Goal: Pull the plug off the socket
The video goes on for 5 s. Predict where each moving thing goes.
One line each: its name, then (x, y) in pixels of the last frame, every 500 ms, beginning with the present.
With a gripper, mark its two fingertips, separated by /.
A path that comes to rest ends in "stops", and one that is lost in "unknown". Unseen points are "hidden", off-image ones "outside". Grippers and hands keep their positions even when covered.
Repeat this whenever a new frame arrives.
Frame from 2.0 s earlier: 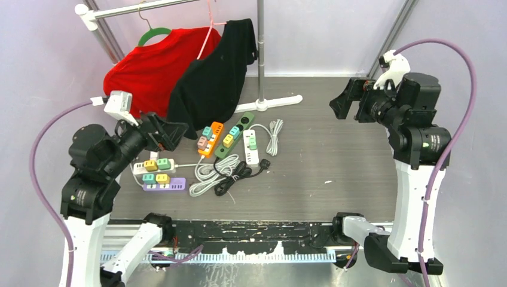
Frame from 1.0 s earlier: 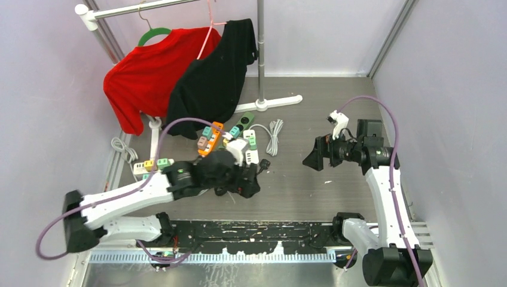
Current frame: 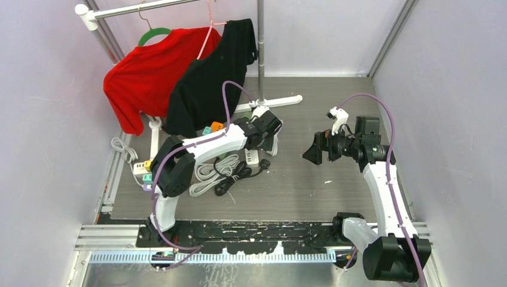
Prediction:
white power strip: (251, 147) (252, 147) (259, 147) (279, 150) (295, 193) (288, 194) stops
robot's left gripper: (245, 143)/(265, 145) (244, 150)/(260, 151) (248, 151)/(258, 152) (276, 148)/(287, 152) (287, 189)/(295, 198) (273, 191)/(284, 206) (265, 187)/(276, 204) (244, 179)/(257, 198) (256, 188)/(268, 207) (269, 195)/(277, 217) (277, 190)/(285, 208)
robot's right gripper: (304, 155)/(320, 147) (303, 155)/(319, 148) (303, 156)/(319, 148) (312, 147)/(333, 143) (318, 143)/(341, 141) (311, 148)/(331, 144) (303, 178)/(310, 159) (302, 204)/(293, 182) (292, 202)/(286, 189) stops

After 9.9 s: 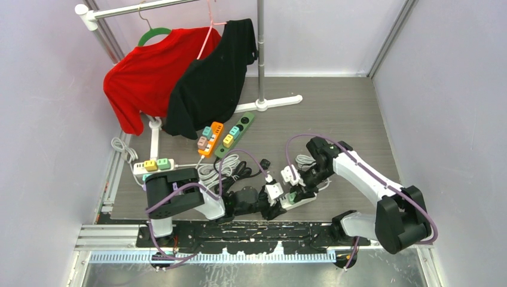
light green plug adapter: (294, 195) (294, 195) (294, 195) (295, 194) (300, 179) (312, 145) (317, 135) (321, 125) (324, 119) stops
robot's left gripper: (281, 198)/(286, 208) (281, 197)/(286, 208) (283, 196)/(288, 207) (282, 195)/(287, 205) (279, 196)/(285, 206) (267, 191)/(278, 206) (242, 182)/(258, 198) (238, 179)/(254, 195) (260, 142)/(272, 158) (260, 145)/(269, 168) (241, 130)/(254, 152)
robot's right gripper: (293, 201)/(290, 194) (293, 201)/(289, 195) (296, 200)/(293, 192) (296, 196)/(294, 188) (298, 188)/(296, 180) (310, 143)/(315, 140) (322, 118)/(327, 121) (319, 110)/(328, 117) (318, 116)/(330, 112) (301, 189)/(297, 167) (297, 200)/(288, 180)

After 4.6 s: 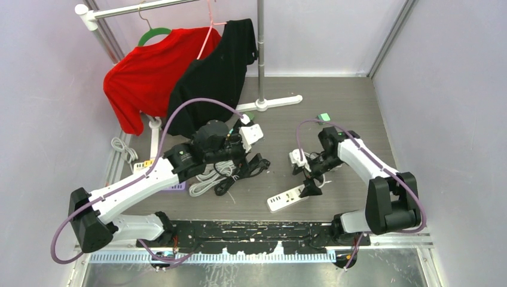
white power strip: (288, 198) (288, 198) (291, 193) (305, 163) (334, 127) (360, 106) (356, 110) stops
robot's left gripper: (253, 140)/(264, 163) (239, 129)/(251, 151) (236, 128)/(249, 149) (233, 128)/(246, 149) (232, 127)/(245, 149) (231, 127)/(243, 149) (230, 127)/(243, 149) (235, 131)/(247, 154) (240, 154)/(255, 166) (215, 152)/(233, 159) (219, 149)/(234, 156)
robot's right gripper: (300, 196)/(293, 175) (296, 203)/(286, 184) (296, 201)/(289, 190) (306, 181)/(305, 169) (336, 134)/(348, 130) (356, 103)/(369, 103) (348, 115)/(364, 115) (332, 111)/(349, 109) (308, 139)/(320, 132) stops

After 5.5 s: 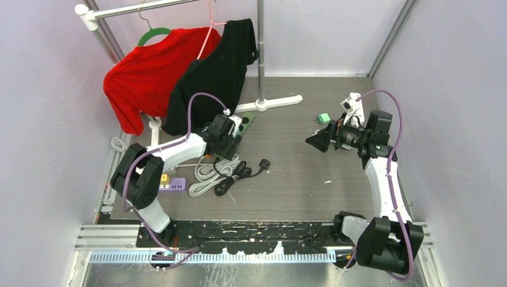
dark green power strip: (234, 135) (234, 135) (238, 133) (271, 143) (297, 160) (299, 164) (299, 164) (299, 164) (299, 164) (296, 165) (288, 169)
yellow plug adapter: hidden hidden hidden (267, 143) (289, 161) (290, 168) (289, 168) (289, 168) hidden hidden (278, 171)
teal plug adapter: (235, 131) (235, 131) (238, 129) (272, 137) (297, 155) (299, 162) (299, 162) (299, 162) (299, 162) (296, 163) (287, 168)
robot's left gripper: (217, 147)/(231, 154) (218, 149)/(229, 154) (223, 148)/(231, 151) (254, 151)/(262, 156) (277, 169)/(284, 175) (272, 174)/(283, 187) (268, 166)/(281, 186) (282, 156)/(295, 170) (282, 162)/(291, 172) (288, 166)/(291, 170) (271, 170)/(273, 175)

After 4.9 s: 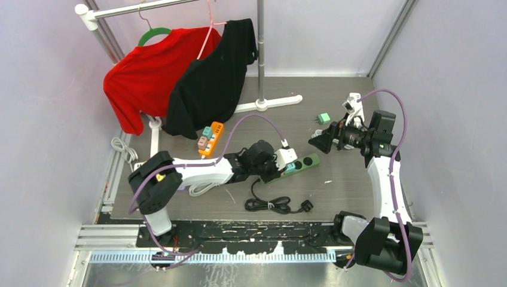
dark green power strip: (291, 168) (281, 172) (284, 172) (286, 172) (289, 172) (291, 173) (292, 174) (294, 175) (295, 176) stops
yellow plug adapter: (280, 170) (269, 171) (272, 171) (275, 171) (277, 172) (278, 172) (280, 172) (281, 173) stops
teal plug adapter: (290, 167) (280, 170) (283, 170) (285, 170) (286, 171) (288, 171) (289, 171) (290, 172) (291, 173) stops
robot's right gripper: (310, 140)/(322, 132) (301, 168)/(307, 147) (292, 183)/(290, 167) (289, 178)/(288, 164) (285, 174)/(284, 166) (287, 173)/(286, 166) (288, 175)/(286, 168) (291, 177)/(289, 170) stops

